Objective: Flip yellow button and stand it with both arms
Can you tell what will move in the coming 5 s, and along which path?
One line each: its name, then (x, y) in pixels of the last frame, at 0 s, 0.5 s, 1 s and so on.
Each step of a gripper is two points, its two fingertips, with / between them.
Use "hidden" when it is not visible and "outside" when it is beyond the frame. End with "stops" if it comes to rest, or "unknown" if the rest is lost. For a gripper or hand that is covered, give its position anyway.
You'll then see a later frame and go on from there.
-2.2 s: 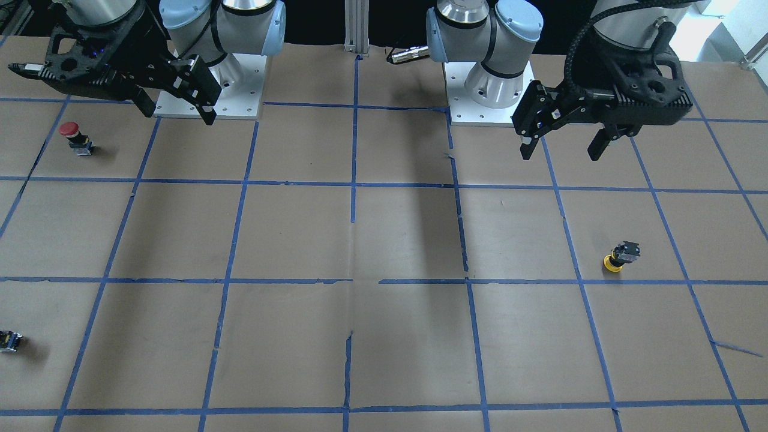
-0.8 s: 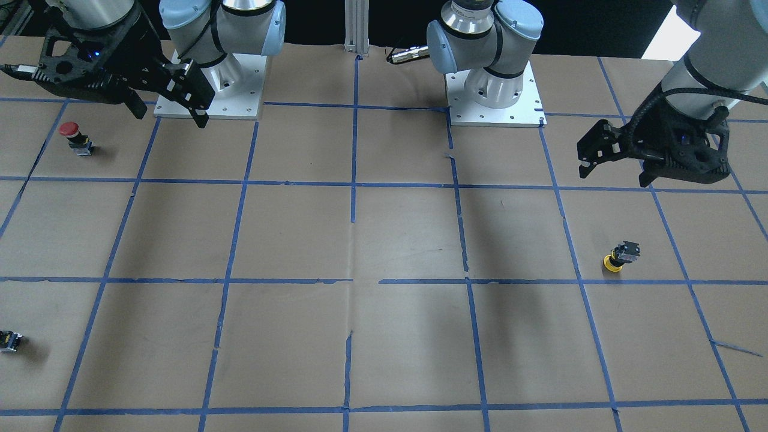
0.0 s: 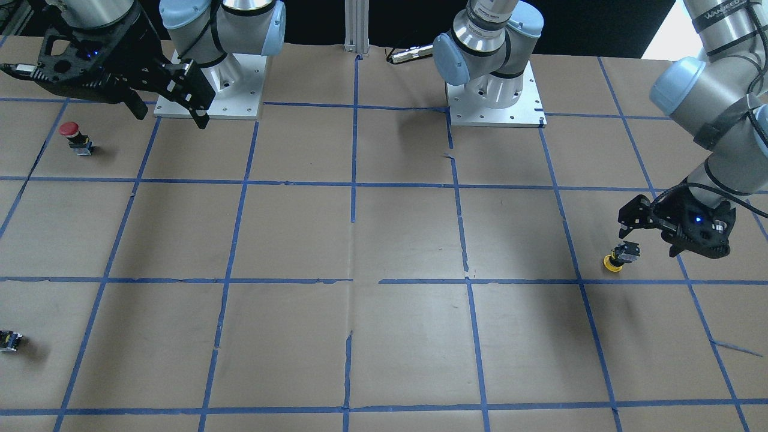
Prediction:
yellow push button: (622, 256) (622, 256) (622, 256) (622, 256) (622, 256) (622, 256) (613, 252) (553, 230) (493, 208) (426, 167) (381, 132)
robot's left gripper: (667, 252)/(621, 235) (659, 251)/(618, 238) (643, 248)/(605, 237) (642, 251)/(610, 242) (643, 257)/(613, 249) (638, 261)/(613, 254) (637, 260)/(618, 254) (590, 241)/(571, 235) (500, 211)/(484, 199) (430, 168)/(417, 152) (396, 141)/(387, 123)
robot's right gripper: (202, 125)/(146, 116) (202, 125)/(145, 116) (201, 125)/(144, 117) (200, 125)/(143, 117) (200, 126)/(143, 117) (199, 127)/(142, 118) (196, 136)/(146, 119) (202, 137)/(156, 119) (236, 139)/(205, 119) (249, 135)/(228, 114) (259, 116)/(251, 93)

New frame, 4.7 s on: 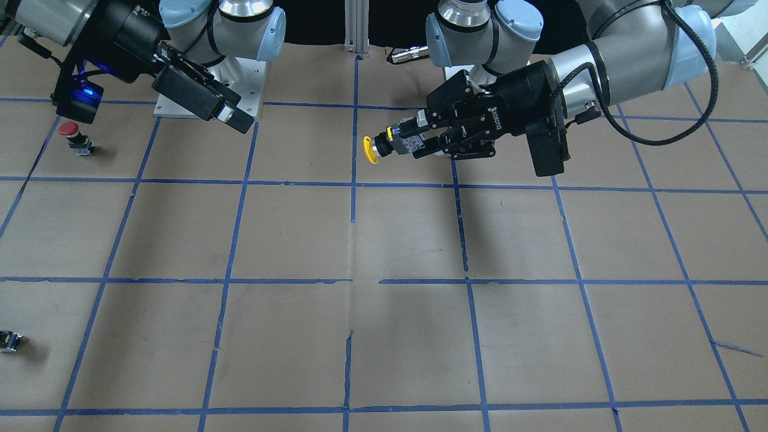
yellow push button: (391, 143) (372, 121) (353, 101) (353, 101) (353, 101) (353, 101) (352, 100) (350, 100) (337, 106) (271, 139) (205, 173)
robot's left gripper: (410, 152)/(399, 135) (383, 132)/(374, 113) (371, 113)/(364, 90) (370, 112)/(364, 89) (370, 114)/(364, 90) (370, 116)/(364, 93) (371, 115)/(364, 92) (372, 114)/(365, 86) (385, 123)/(372, 71) (409, 149)/(382, 112) (471, 179)/(429, 163)
robot's right gripper: (249, 127)/(238, 104) (274, 109)/(267, 87) (293, 115)/(286, 92) (315, 109)/(308, 85) (329, 111)/(322, 86) (335, 115)/(329, 91) (341, 112)/(336, 98) (341, 109)/(337, 97) (331, 114)/(328, 102) (257, 156)/(258, 144) (198, 186)/(193, 177)

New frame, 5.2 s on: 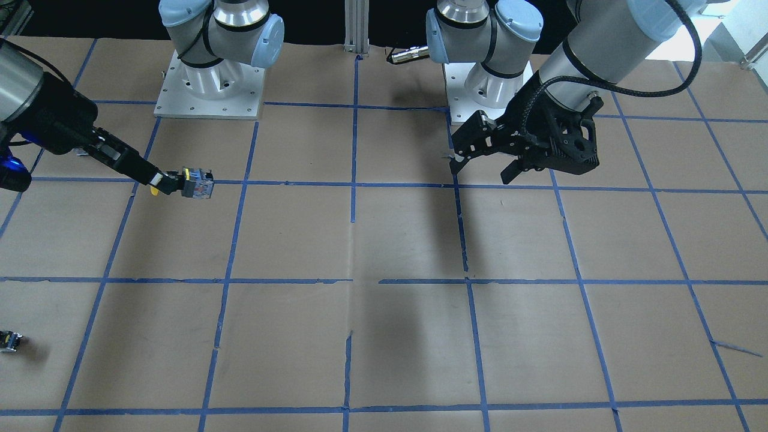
yellow push button: (184, 184) (137, 198) (90, 212) (43, 226) (39, 230) (39, 233) (40, 234) (44, 232) stops
robot's left gripper: (495, 181)/(449, 171) (534, 168)/(479, 165) (546, 162)/(488, 159) stops
robot's right gripper: (177, 188)/(167, 180) (107, 185)/(93, 174) (57, 204)/(44, 191) (36, 228)/(26, 212) (22, 235)/(13, 218) (27, 236)/(18, 219) (33, 238)/(24, 222) (33, 245)/(15, 210) (43, 233)/(16, 198) (61, 212)/(26, 181) (160, 164)/(110, 145)

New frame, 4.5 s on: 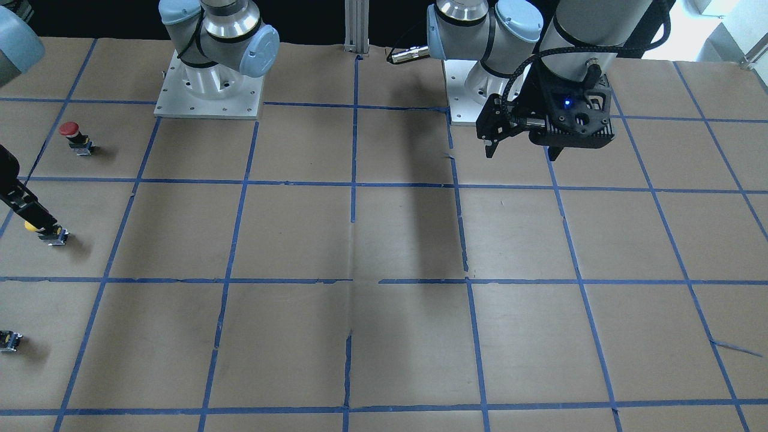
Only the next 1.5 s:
robot's right gripper: (58, 215)/(23, 183) (155, 168)/(105, 148) (204, 130)/(151, 117) (208, 122)/(155, 110)

